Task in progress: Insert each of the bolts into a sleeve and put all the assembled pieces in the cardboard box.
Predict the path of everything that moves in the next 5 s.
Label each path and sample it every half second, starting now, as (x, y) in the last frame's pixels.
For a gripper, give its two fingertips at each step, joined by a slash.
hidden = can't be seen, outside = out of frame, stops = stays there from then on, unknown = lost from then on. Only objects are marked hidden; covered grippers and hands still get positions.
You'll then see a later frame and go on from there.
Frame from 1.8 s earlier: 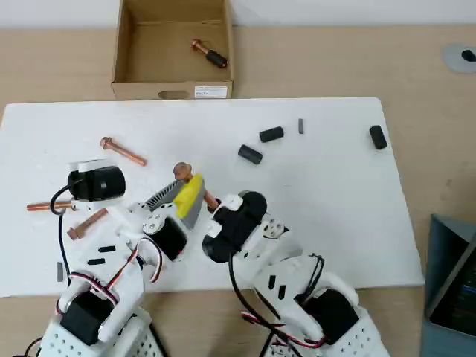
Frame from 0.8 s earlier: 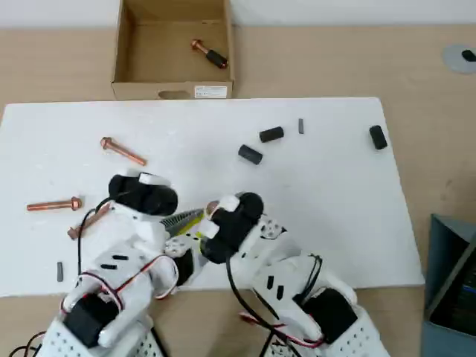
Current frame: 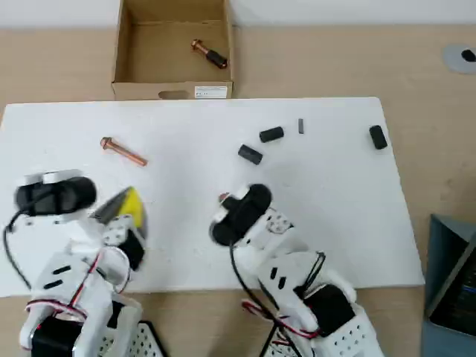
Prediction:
copper bolt: (238, 214) (260, 188) hidden hidden hidden hidden (193, 68) stops
left gripper: (128, 189)/(133, 187) (102, 207)/(108, 205) (99, 215)/(105, 213) stops
right gripper: (233, 219)/(245, 210) (254, 193)/(268, 185) (248, 108)/(262, 101) (218, 70)/(231, 63) (207, 58)/(220, 50) (208, 62)/(223, 50) (209, 66)/(226, 51) (263, 64)/(280, 49) (336, 73)/(356, 65) (378, 89)/(401, 86) (376, 114)/(399, 114)

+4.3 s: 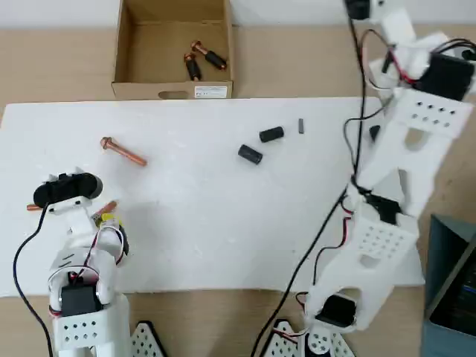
right gripper: (379, 79)/(402, 74) (377, 104)/(400, 103) (374, 125)/(397, 127) (371, 134)/(392, 135) (370, 139)/(390, 137) (371, 139)/(386, 136) (371, 127)/(384, 123) (364, 120)/(377, 118) (323, 129)/(336, 124) (285, 141)/(297, 135) (277, 141)/(289, 134)

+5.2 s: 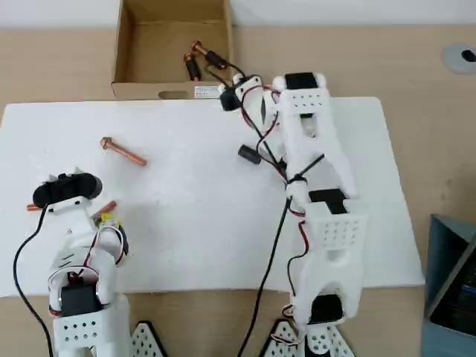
left gripper: (99, 216)/(105, 213) (99, 216)/(105, 213) (99, 216)/(105, 213) (99, 216)/(105, 213) (99, 216)/(105, 213) (99, 216)/(105, 213) (96, 211)/(102, 209) (79, 191)/(86, 190) (60, 181)/(67, 183) (51, 185)/(55, 192) (58, 189)/(60, 203)
right gripper: (277, 138)/(289, 131) (280, 142)/(292, 135) (283, 147)/(295, 140) (284, 150)/(296, 143) (282, 147)/(294, 141) (291, 140)/(305, 134) (325, 155)/(340, 152) (371, 166)/(386, 168) (384, 168)/(400, 172) (390, 169)/(405, 173) (389, 169)/(405, 173)

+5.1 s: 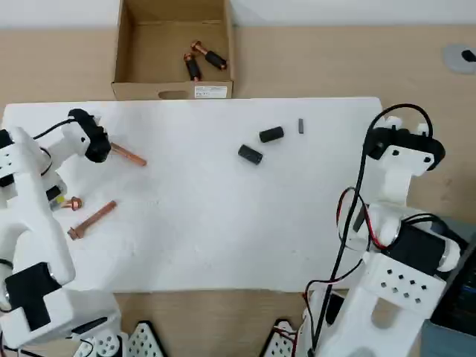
black sleeve: hidden hidden hidden hidden hidden (387, 130) (379, 147) (349, 170) hidden (222, 218) (221, 217)
copper bolt: (54, 205) (54, 205) (55, 202) hidden hidden hidden hidden (95, 207) (133, 187) (172, 181) (188, 188)
left gripper: (59, 189)/(62, 205) (64, 196)/(68, 210) (64, 193)/(70, 208) (65, 179)/(73, 193) (66, 163)/(76, 174) (70, 162)/(81, 169) (76, 185)/(88, 183) (80, 201)/(91, 193) (117, 181)/(130, 174) (155, 173)/(170, 166) (173, 179)/(188, 173)
right gripper: (389, 169)/(405, 173) (389, 169)/(405, 173) (389, 169)/(405, 173) (387, 156)/(403, 159) (385, 140)/(401, 142) (379, 133)/(395, 134) (371, 149)/(387, 150) (341, 173)/(357, 172) (263, 202)/(276, 193) (217, 224)/(229, 213) (216, 223)/(228, 212)

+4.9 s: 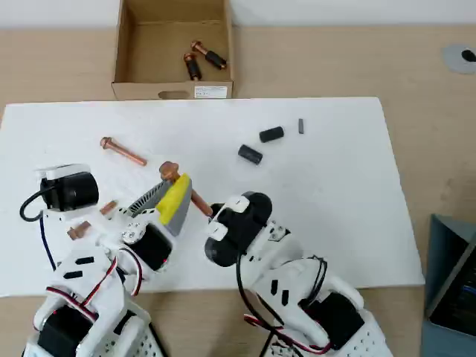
copper bolt: (187, 189) (192, 187) (197, 200) (206, 213) (217, 223) (219, 226) (241, 211) (258, 197) hidden hidden hidden
left gripper: (171, 179)/(187, 173) (178, 176)/(193, 170) (184, 191)/(199, 188) (193, 208)/(207, 206) (200, 221)/(214, 222) (176, 220)/(207, 221) (114, 206)/(127, 206) (91, 218)/(98, 216) (90, 222)/(97, 220) stops
right gripper: (217, 222)/(229, 212) (213, 225)/(225, 214) (212, 226)/(224, 215) (212, 226)/(224, 216) (212, 227)/(224, 217) (213, 229)/(225, 218) (235, 216)/(248, 206) (252, 203)/(266, 194) (256, 124)/(270, 116) (221, 70)/(235, 63) (197, 68)/(206, 57)

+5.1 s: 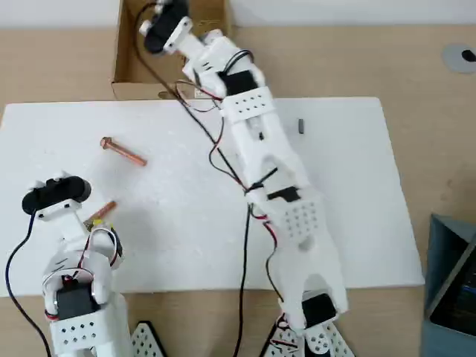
copper bolt: (193, 68) hidden hidden (188, 73) (175, 78) (173, 81) stops
black sleeve: hidden hidden (167, 68) (154, 71) (143, 74) (137, 75) stops
copper bolt: hidden hidden (167, 67) (154, 70) (143, 73) (137, 75) stops
right gripper: (193, 69)/(202, 58) (189, 68)/(196, 54) (189, 73)/(201, 49) (211, 77)/(224, 53) (236, 90)/(251, 69) (252, 127)/(270, 110) (254, 150)/(273, 135) (247, 158)/(265, 144) (245, 159)/(260, 147) (245, 159)/(256, 148) (245, 159)/(254, 148)

